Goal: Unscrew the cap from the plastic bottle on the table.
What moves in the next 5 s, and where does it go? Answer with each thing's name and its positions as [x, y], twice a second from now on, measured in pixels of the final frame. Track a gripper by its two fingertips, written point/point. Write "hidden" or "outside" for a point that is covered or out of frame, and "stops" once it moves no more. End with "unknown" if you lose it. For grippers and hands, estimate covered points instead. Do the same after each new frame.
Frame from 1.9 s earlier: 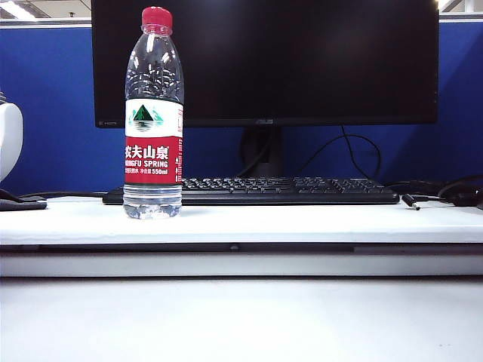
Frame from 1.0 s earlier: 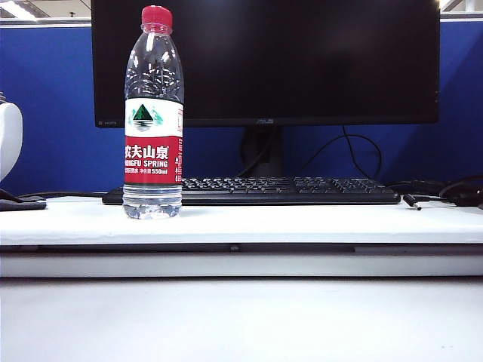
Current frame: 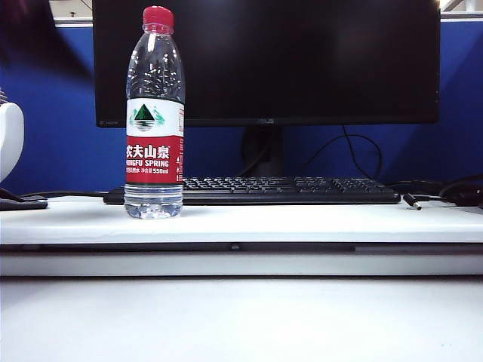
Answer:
clear plastic water bottle with red and white label: [154, 117] [154, 117] [154, 117] [154, 117] [160, 116] [181, 113] [188, 114] [192, 115] [194, 115] stops
red bottle cap: [157, 17] [157, 17] [157, 17] [157, 17] [162, 15] [182, 5] [189, 10] [193, 14] [195, 16] stops
left gripper: [92, 77]/[85, 80] [109, 92]/[102, 105] [118, 101]/[107, 121] [135, 103]/[127, 129] [151, 118]/[143, 147] [190, 136]/[173, 158] [198, 144]/[182, 161] [203, 142]/[188, 156] [206, 140]/[192, 155] [209, 140]/[195, 156] [211, 140]/[195, 156]
right gripper: outside outside outside outside outside outside outside [268, 0]/[290, 5] [248, 3]/[274, 13] [221, 6]/[254, 25] [187, 0]/[231, 3]

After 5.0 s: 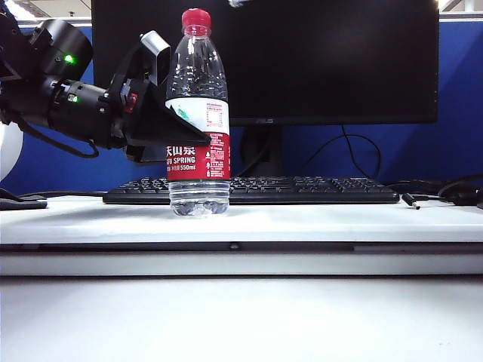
red bottle cap: [196, 18] [196, 17] [195, 17] [195, 18] [193, 18] [200, 19] [205, 14] [195, 16] [197, 16] [204, 16] [207, 17]
right gripper: [187, 0]/[231, 3] [169, 3]/[221, 11] [173, 14]/[217, 23] [181, 23]/[213, 30] [179, 23]/[208, 26] [184, 23]/[214, 28] [191, 13]/[219, 24] [175, 5]/[195, 13] [190, 2]/[212, 19] [172, 2]/[220, 18] [178, 5]/[226, 21]

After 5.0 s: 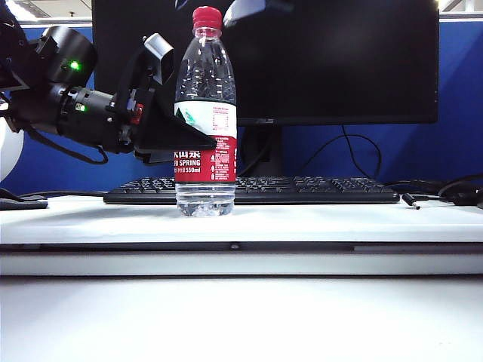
red bottle cap: [207, 17] [207, 17] [207, 17] [208, 19] [205, 19] [207, 15] [197, 29] [186, 43] [226, 200] stops
right gripper: [178, 5]/[226, 21] [190, 18]/[222, 22] [191, 21]/[222, 24] [191, 23]/[222, 26] [188, 18]/[218, 26] [192, 11]/[221, 23] [214, 6]/[248, 12] [237, 0]/[276, 1] outside outside outside

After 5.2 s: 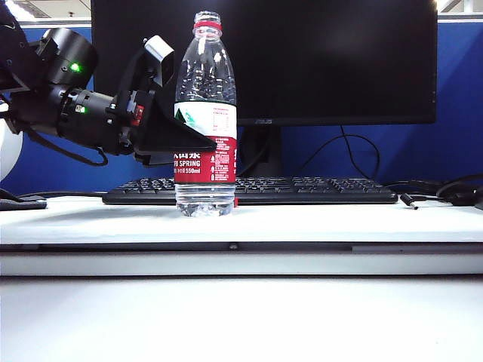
left gripper: [217, 146]/[204, 157] [217, 146]/[204, 157] [218, 147]/[205, 157] [217, 147]/[205, 157] [217, 150]/[204, 160] [215, 159]/[201, 171] [216, 150]/[201, 162] [216, 123]/[201, 137] [218, 85]/[205, 105] [219, 50]/[209, 75] [217, 23]/[206, 43]
right gripper: outside outside outside [410, 32]/[412, 41] [410, 32]/[412, 41] [410, 32]/[412, 41] [410, 32]/[412, 41] [410, 32]/[412, 41] [408, 30]/[410, 39] [405, 25]/[408, 35] [406, 17]/[408, 27]

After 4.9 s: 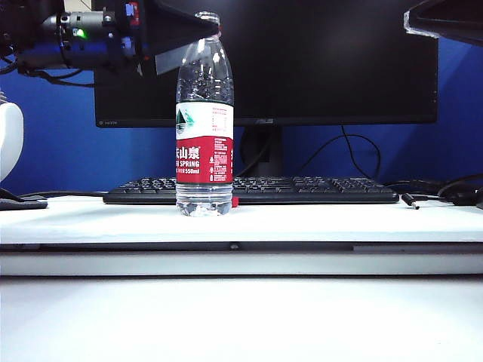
left gripper: [219, 28]/[207, 51] [213, 5]/[201, 12] outside outside outside outside outside outside outside outside outside
right gripper: [406, 17]/[408, 27] [406, 17]/[408, 27] [406, 16]/[408, 26] [407, 11]/[409, 22] [407, 8]/[409, 19] [407, 8]/[409, 19] [407, 8]/[409, 19] [407, 10]/[409, 22] [406, 18]/[408, 29] [406, 23]/[408, 33] [406, 24]/[408, 35]

